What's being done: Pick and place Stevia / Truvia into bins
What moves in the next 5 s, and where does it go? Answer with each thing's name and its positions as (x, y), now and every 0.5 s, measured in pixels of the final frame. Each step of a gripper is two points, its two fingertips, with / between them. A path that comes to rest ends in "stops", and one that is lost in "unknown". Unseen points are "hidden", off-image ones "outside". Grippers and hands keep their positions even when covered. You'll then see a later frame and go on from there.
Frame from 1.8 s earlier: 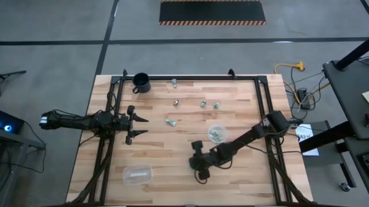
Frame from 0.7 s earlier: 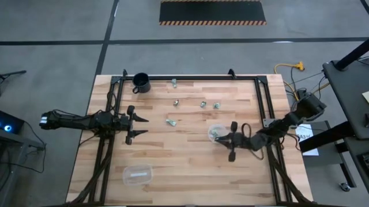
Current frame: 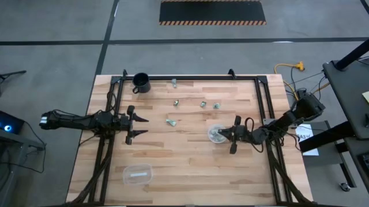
robot's right gripper: (218, 131)/(218, 131) (218, 131)/(218, 131) (218, 132)/(218, 130) (217, 133)/(218, 129) (217, 130)/(219, 124) (215, 122)/(218, 115) (215, 113)/(219, 107) (211, 108)/(215, 102) (213, 107)/(218, 102) (210, 108)/(214, 103) (215, 109)/(218, 105)

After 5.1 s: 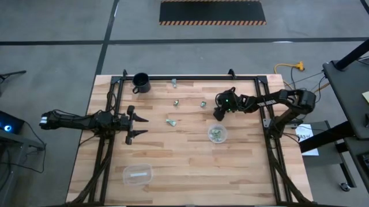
green and white sweetener packet: hidden hidden hidden (219, 109) (220, 110) (222, 116) (220, 128) (219, 131) (218, 134) stops
robot's right gripper: (215, 109)/(218, 105) (214, 112)/(218, 105) (216, 115)/(220, 107) (219, 113)/(221, 110) (219, 113)/(219, 113) (220, 118)/(220, 118) (219, 131)/(219, 131) (218, 132)/(218, 132) (218, 135)/(217, 131) (217, 134)/(215, 127) (215, 124)/(216, 114)

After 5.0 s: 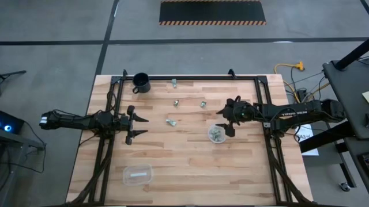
robot's right gripper: (215, 124)/(216, 114) (210, 120)/(212, 109) (206, 110)/(209, 102) (200, 107)/(204, 99) (202, 107)/(207, 99) (202, 107)/(207, 99) (202, 107)/(207, 99) (201, 108)/(205, 100) (201, 107)/(205, 101) (203, 106)/(203, 105) (201, 110)/(201, 110)

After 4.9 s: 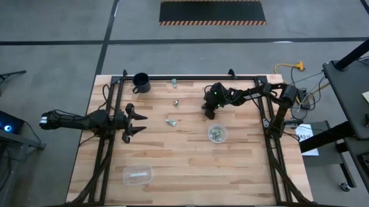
robot's left gripper: (148, 119)/(147, 127) (146, 117)/(145, 125) (147, 117)/(145, 125) (146, 115)/(144, 122) (152, 113)/(150, 120) (169, 118)/(167, 125) (184, 123)/(182, 131) (190, 126)/(188, 133) (194, 128)/(192, 135) stops
robot's right gripper: (201, 109)/(201, 109) (197, 114)/(197, 113) (195, 119)/(195, 118) (191, 127)/(191, 127) (186, 127)/(186, 127) (185, 132)/(185, 131) stops

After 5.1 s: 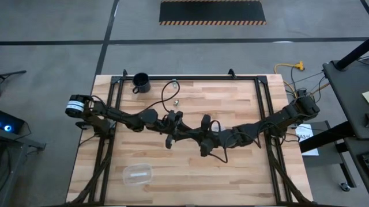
robot's left gripper: (193, 130)/(192, 133) (193, 130)/(192, 133) (193, 131)/(193, 132) (193, 131)/(193, 131) (190, 129)/(190, 130) (183, 140)/(183, 141) (174, 158)/(174, 158) (163, 175)/(163, 175) (156, 179)/(156, 180) (148, 177)/(147, 177) (148, 170)/(148, 170)
robot's right gripper: (186, 133)/(186, 132) (186, 133)/(186, 132) (186, 135)/(186, 130) (187, 136)/(187, 131) (194, 136)/(194, 130) (196, 135)/(196, 128) (197, 135)/(197, 128) (196, 140)/(195, 133) (196, 142)/(195, 136) stops

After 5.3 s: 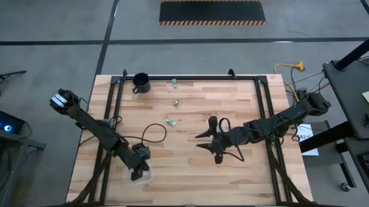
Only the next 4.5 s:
robot's left gripper: (149, 169)/(149, 170) (148, 173)/(148, 173) (141, 175)/(141, 176) (139, 174)/(141, 179) (138, 177)/(139, 185) (148, 190)/(148, 199) (160, 197)/(158, 206) (166, 175)/(166, 183) (176, 158)/(177, 165) (177, 148)/(178, 156)
robot's right gripper: (196, 144)/(195, 138) (197, 144)/(195, 138) (196, 144)/(195, 138) (196, 144)/(196, 138) (196, 144)/(195, 137) (198, 144)/(197, 137) (219, 124)/(218, 117) (233, 113)/(233, 107) (242, 114)/(241, 108) (237, 116)/(237, 110)

